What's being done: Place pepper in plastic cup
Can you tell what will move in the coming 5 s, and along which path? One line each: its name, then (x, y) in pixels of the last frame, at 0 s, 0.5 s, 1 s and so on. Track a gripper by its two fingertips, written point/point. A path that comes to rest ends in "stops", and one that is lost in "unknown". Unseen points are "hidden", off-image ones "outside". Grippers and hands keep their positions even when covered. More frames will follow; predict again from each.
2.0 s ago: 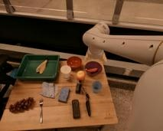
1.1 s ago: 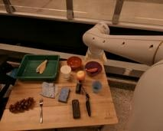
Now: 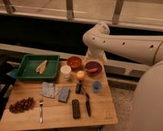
robot's right gripper: (88, 60)/(106, 61) (83, 53)/(100, 55) (82, 52)/(99, 55) (85, 58)/(101, 61) (88, 61)/(103, 65) (88, 61)/(102, 65) (86, 62)/(100, 67) (83, 64)/(97, 69) (82, 64)/(96, 70) (84, 65)/(97, 70) (82, 66)/(95, 72)

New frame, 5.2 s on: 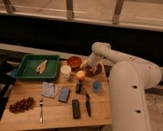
red pepper: (92, 70) (92, 69) (91, 65) (93, 64) (99, 64) (102, 66) (102, 67) (101, 67) (103, 70) (105, 74) (107, 77)
robot's right gripper: (83, 67)/(94, 72) (87, 68)/(90, 70) (88, 66)/(90, 67) (91, 64)/(93, 65) (100, 65)/(102, 66) (104, 68)/(106, 69) (104, 68)/(106, 69) (102, 68)/(104, 68) (105, 71)/(107, 72) (106, 75)/(109, 75) (106, 80)/(109, 80)

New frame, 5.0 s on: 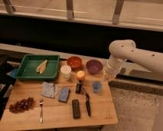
red pepper: (107, 77) hidden hidden hidden hidden hidden (97, 88) (98, 88) (100, 85) (99, 86) (98, 88)
robot's right gripper: (106, 80)/(109, 80) (106, 81)/(108, 82) (105, 82)/(107, 83) (103, 85)/(105, 86) (101, 86)/(103, 86) (98, 88)/(100, 87) (95, 91)/(97, 90) (96, 91)/(99, 91) (94, 88)/(105, 89) (90, 88)/(108, 89) (90, 89)/(108, 89)

